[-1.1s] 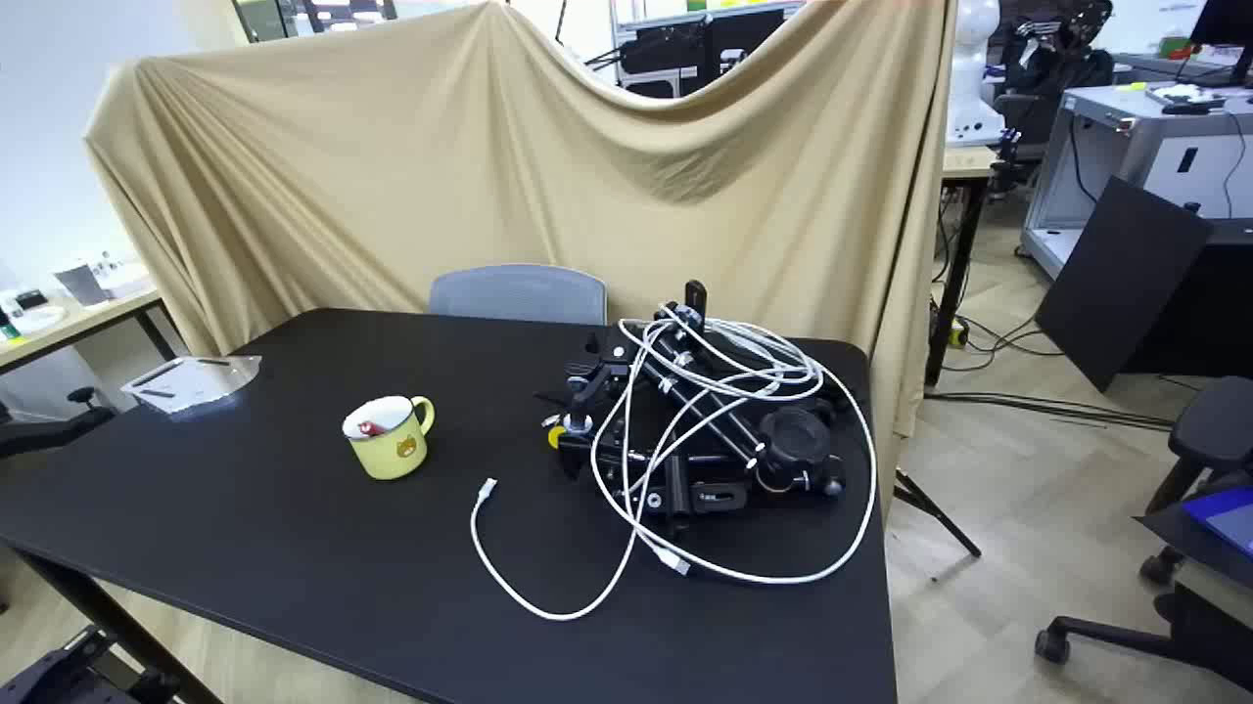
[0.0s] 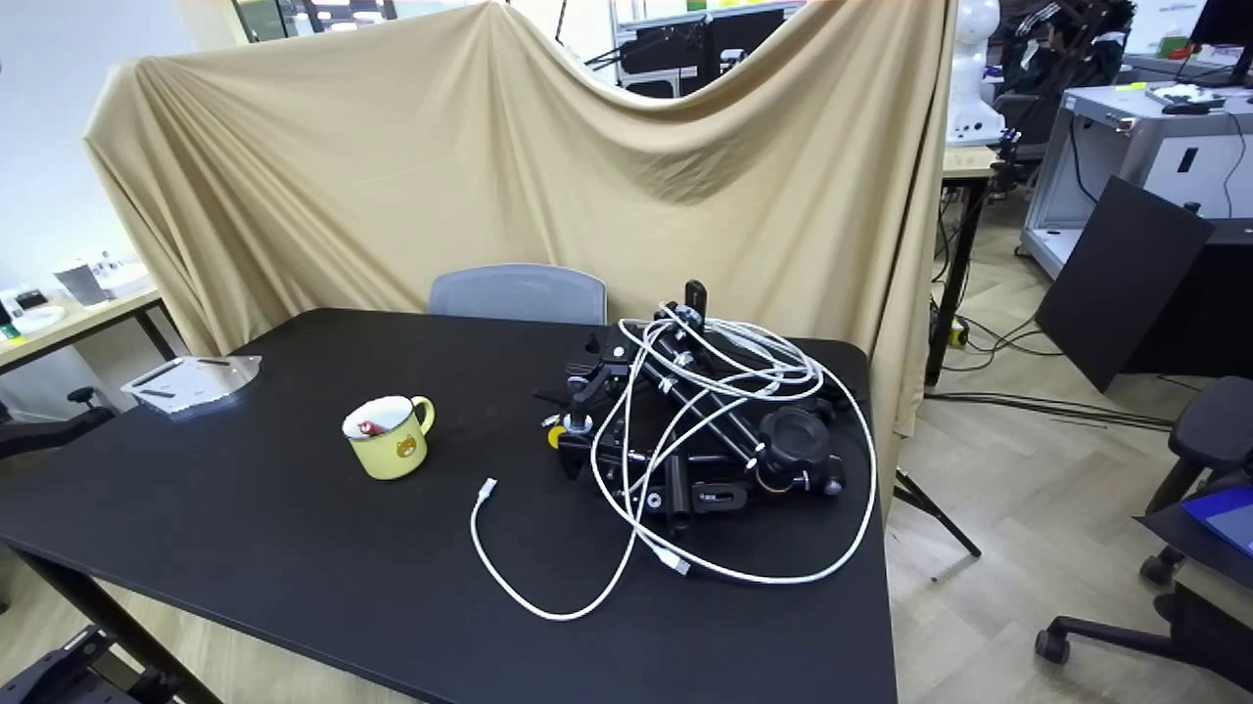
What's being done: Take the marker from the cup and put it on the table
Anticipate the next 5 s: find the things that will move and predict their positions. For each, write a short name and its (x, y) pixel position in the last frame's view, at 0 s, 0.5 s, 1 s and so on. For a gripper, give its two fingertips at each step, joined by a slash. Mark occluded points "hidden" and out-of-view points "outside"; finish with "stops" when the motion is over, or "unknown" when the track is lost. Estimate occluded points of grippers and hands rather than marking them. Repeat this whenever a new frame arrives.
gripper: outside (172, 273)/(136, 288) (282, 263)/(241, 265) (292, 269)/(250, 270) (348, 305)/(295, 300) (369, 359)/(309, 353) (383, 399)/(323, 394) (390, 413)/(330, 411) (395, 411)/(335, 411) (397, 412)/(337, 413) (391, 417)/(346, 419)

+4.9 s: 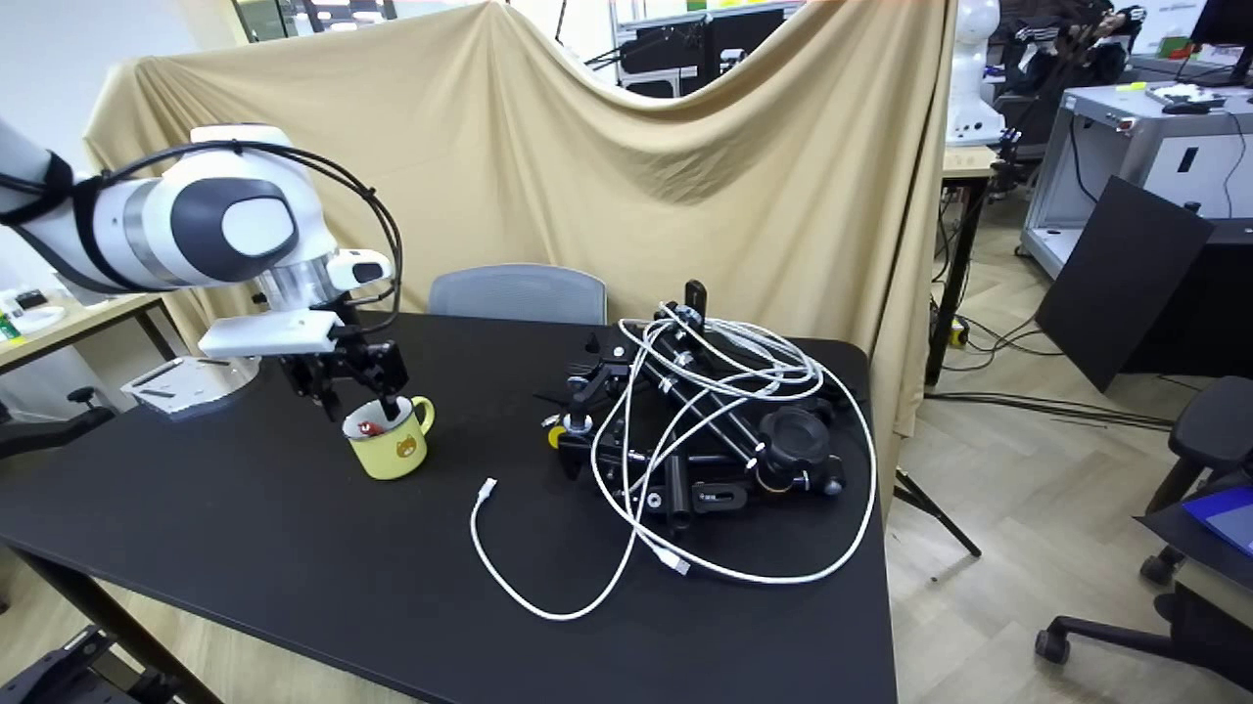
marker with red cap: (384, 436) (384, 436) (380, 429) (374, 412) (360, 374) (353, 353) (351, 366) (353, 381) (362, 407) (360, 436) (360, 436)
gripper: (394, 415)/(341, 417) (381, 429)/(359, 429) (375, 431)/(360, 431) (362, 411)/(347, 413) (346, 370)/(331, 374) (335, 353)/(321, 358) (322, 368)/(311, 369) (319, 388)/(311, 386) (333, 413)/(325, 412) (337, 434)/(323, 432) (323, 455)/(291, 450)

